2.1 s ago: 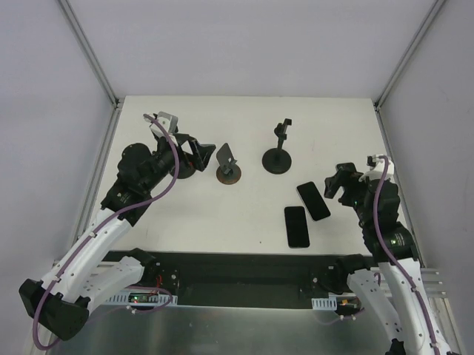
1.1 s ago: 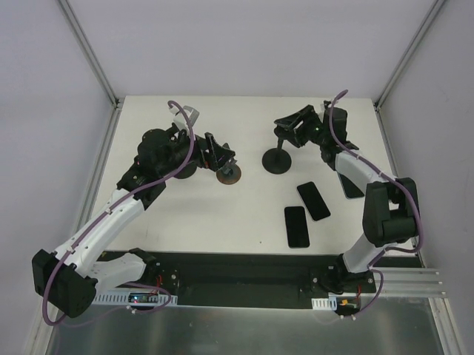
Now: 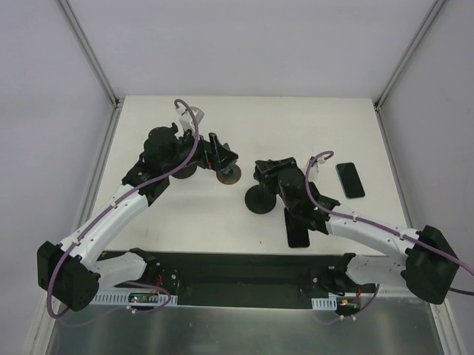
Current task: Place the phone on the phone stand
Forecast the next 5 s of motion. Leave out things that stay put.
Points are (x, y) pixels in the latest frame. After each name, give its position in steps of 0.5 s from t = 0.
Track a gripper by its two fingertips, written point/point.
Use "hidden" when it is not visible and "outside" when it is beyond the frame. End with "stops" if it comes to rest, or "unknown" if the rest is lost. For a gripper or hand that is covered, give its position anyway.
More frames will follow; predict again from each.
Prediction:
black smartphone: (297, 226) (297, 226) (297, 226) (297, 226) (297, 226) (294, 226) (293, 226) (289, 212) (279, 203) (270, 195) (263, 190)
robot's left gripper: (220, 147)/(238, 154) (220, 147)/(238, 155) (236, 155)/(251, 162) (237, 159)/(253, 167) (238, 160)/(253, 167) (238, 160)/(253, 168) (238, 160)/(253, 168) (260, 176)/(268, 190) (263, 180)/(270, 191) (263, 182)/(268, 189) (262, 182)/(263, 183)
robot's right gripper: (258, 161)/(261, 170) (265, 184)/(284, 188) (295, 219)/(322, 220) (283, 229)/(308, 226) (281, 225)/(306, 224) (284, 224)/(303, 223) (283, 224)/(301, 222) (280, 212)/(296, 208) (270, 205)/(285, 196) (261, 196)/(276, 186) (255, 194)/(270, 183)

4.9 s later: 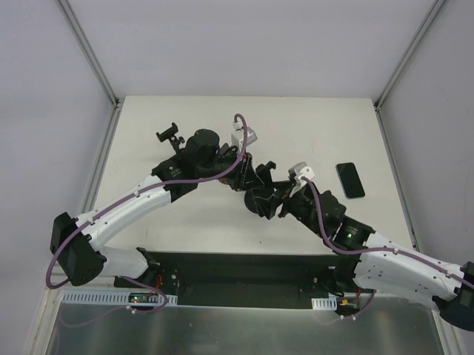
black round-base phone stand: (261, 190) (261, 190) (261, 190) (261, 190) (261, 190) (246, 204) (238, 214) (233, 220) (237, 210) (241, 194) (242, 191)
black smartphone: (264, 191) (253, 183) (243, 178) (247, 180) (249, 183) (247, 183) (250, 201) (249, 199) (245, 190) (242, 177) (243, 174)
robot's left gripper: (263, 182)/(265, 184) (251, 173)/(252, 173) (242, 169)/(243, 170) (245, 172)/(246, 173) (247, 174)/(248, 175) (244, 176)/(245, 177) (250, 195)/(250, 196) (249, 190)/(249, 192) (244, 177)/(244, 178) (241, 169)/(242, 170) (239, 160)/(240, 161)
robot's right gripper: (255, 195)/(270, 184) (271, 189)/(296, 178) (286, 174)/(295, 169) (275, 166)/(280, 162) (269, 166)/(271, 164) (258, 175)/(258, 175) (245, 186)/(245, 186) (237, 192)/(237, 191) (250, 181)/(251, 181) (257, 178)/(258, 178) (232, 212)/(255, 198)

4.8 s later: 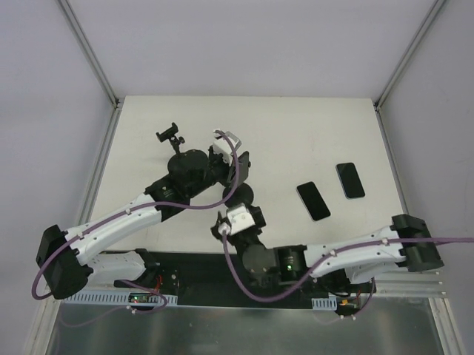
black round-base phone stand: (238, 188) (249, 196) (256, 203) (259, 206) (260, 207) (261, 199) (311, 151) (347, 120) stops
black smartphone: (240, 169) (250, 184) (253, 191) (256, 191) (260, 191) (266, 175) (320, 126) (357, 95) stops
robot's left gripper: (240, 161)/(241, 162) (249, 172)/(250, 173) (257, 184)/(258, 188) (253, 172)/(258, 191) (250, 168)/(256, 188) (249, 168)/(255, 188) (248, 166)/(255, 186) (247, 165)/(255, 185) (238, 154)/(251, 175) (175, 136)/(197, 138) (151, 124)/(174, 124)
robot's right gripper: (221, 208)/(244, 198) (269, 197)/(288, 181) (261, 203)/(267, 191) (256, 196)/(266, 175) (258, 187)/(260, 183) (265, 169)/(266, 168) (323, 118)/(325, 118) (362, 84)/(364, 84) (358, 83)/(376, 83) (352, 84)/(380, 89) (279, 152)/(303, 146)

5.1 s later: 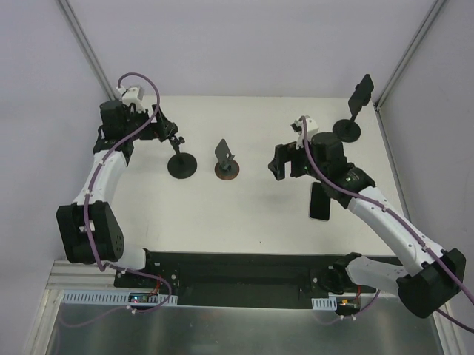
black round-base phone stand: (179, 154) (182, 158) (199, 182) (218, 197) stops
robot's left gripper: (154, 125)/(174, 124) (167, 132)/(173, 131) (178, 148)/(181, 148) (196, 175)/(207, 169) (176, 171)/(202, 162) (170, 165)/(197, 165) (177, 162)/(203, 165) (182, 161)/(206, 164) (187, 161)/(210, 168) (192, 164)/(213, 172) (194, 165)/(215, 174)
robot's right gripper: (270, 164)/(293, 156) (269, 175)/(291, 164) (254, 186)/(274, 173) (237, 206)/(257, 190) (219, 206)/(241, 190) (208, 195)/(222, 186) (216, 189)/(221, 185) (234, 196)/(252, 179) (305, 187)/(329, 192) (305, 200)/(329, 205) (307, 199)/(331, 204)

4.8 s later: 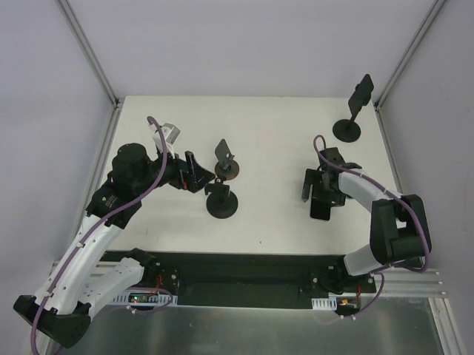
black smartphone: (321, 201) (322, 200) (322, 200) (317, 198) (266, 192) (265, 192) (265, 192) (263, 193) (252, 204) (248, 207) (247, 207)
robot's left gripper: (194, 165)/(215, 174) (196, 166)/(216, 175) (196, 167)/(216, 175) (198, 168)/(217, 177) (213, 175)/(228, 183) (209, 175)/(223, 188) (210, 177)/(223, 192) (210, 177)/(222, 193) (211, 178)/(224, 192) (207, 176)/(221, 188) (204, 177)/(219, 189)
robot's right gripper: (306, 200)/(330, 205) (307, 198)/(331, 202) (308, 199)/(332, 202) (317, 199)/(326, 200) (297, 194)/(319, 197) (260, 189)/(276, 177) (249, 193)/(262, 178) (252, 193)/(262, 182) (256, 191)/(262, 185) (248, 205)/(267, 193) (238, 207)/(259, 196)

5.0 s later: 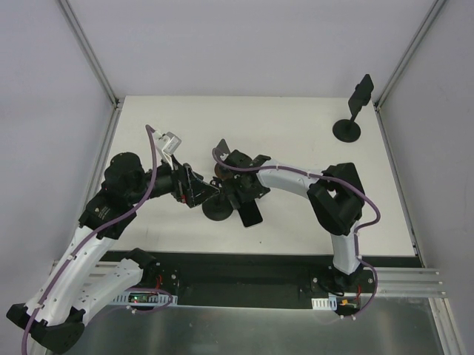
black smartphone: (247, 207) (248, 207) (253, 205) (255, 204) (255, 204) (257, 203) (264, 205) (271, 190) (279, 177) (277, 178) (273, 181)
robot's left gripper: (204, 177)/(219, 189) (204, 177)/(219, 189) (204, 178)/(219, 190) (204, 177)/(219, 189) (204, 178)/(219, 190) (206, 178)/(221, 189) (211, 175)/(226, 184) (232, 176)/(246, 185) (251, 179)/(266, 188) (267, 184)/(277, 189) (270, 192)/(270, 192)
robot's right gripper: (238, 207)/(258, 197) (238, 208)/(258, 200) (246, 204)/(265, 199) (244, 204)/(266, 200) (247, 204)/(264, 201) (249, 203)/(266, 200) (255, 204)/(273, 202) (263, 189)/(280, 190) (273, 171)/(288, 175) (274, 172)/(288, 177) (270, 179)/(288, 180)

